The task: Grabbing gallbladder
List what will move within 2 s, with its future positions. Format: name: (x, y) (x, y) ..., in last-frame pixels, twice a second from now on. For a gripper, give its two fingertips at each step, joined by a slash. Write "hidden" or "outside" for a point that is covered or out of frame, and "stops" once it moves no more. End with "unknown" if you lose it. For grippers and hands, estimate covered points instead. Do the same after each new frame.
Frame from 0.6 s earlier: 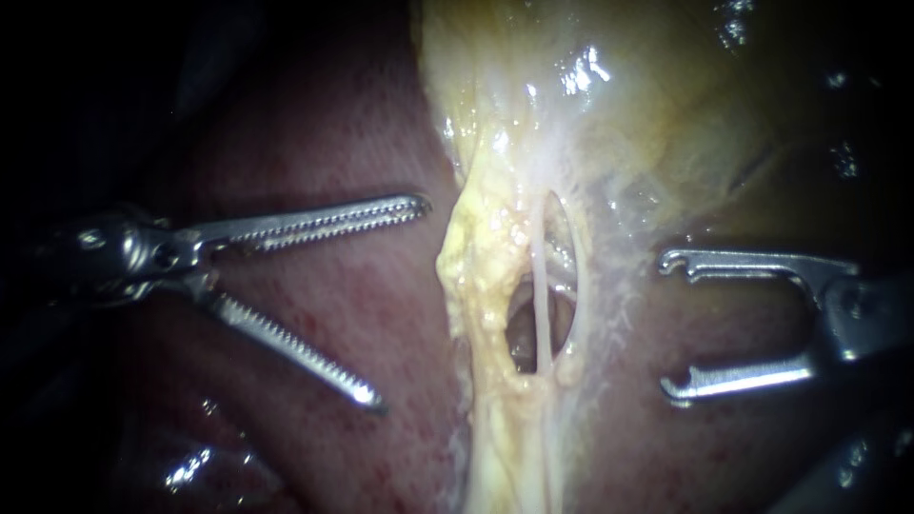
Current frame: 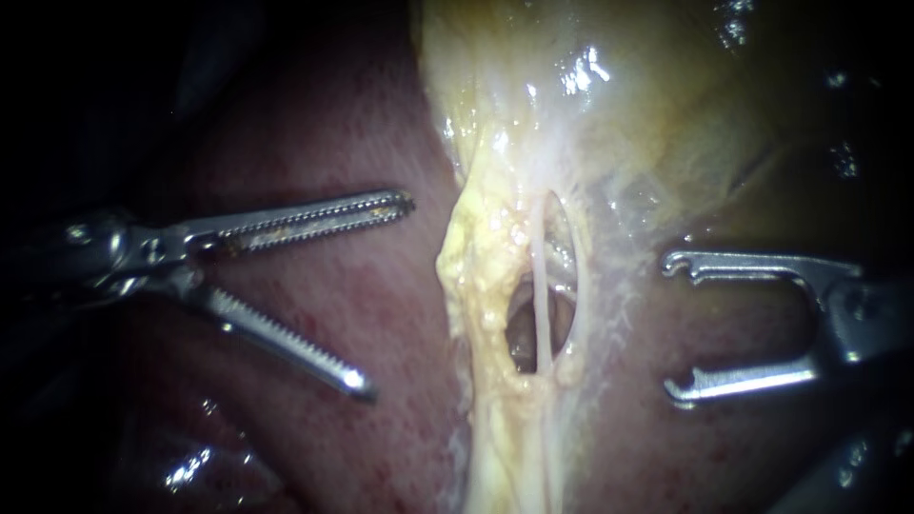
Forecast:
left gripper: (411, 201)/(371, 393) (423, 187)/(408, 343) (481, 194)/(491, 281) (496, 207)/(501, 231) (494, 206)/(498, 217)

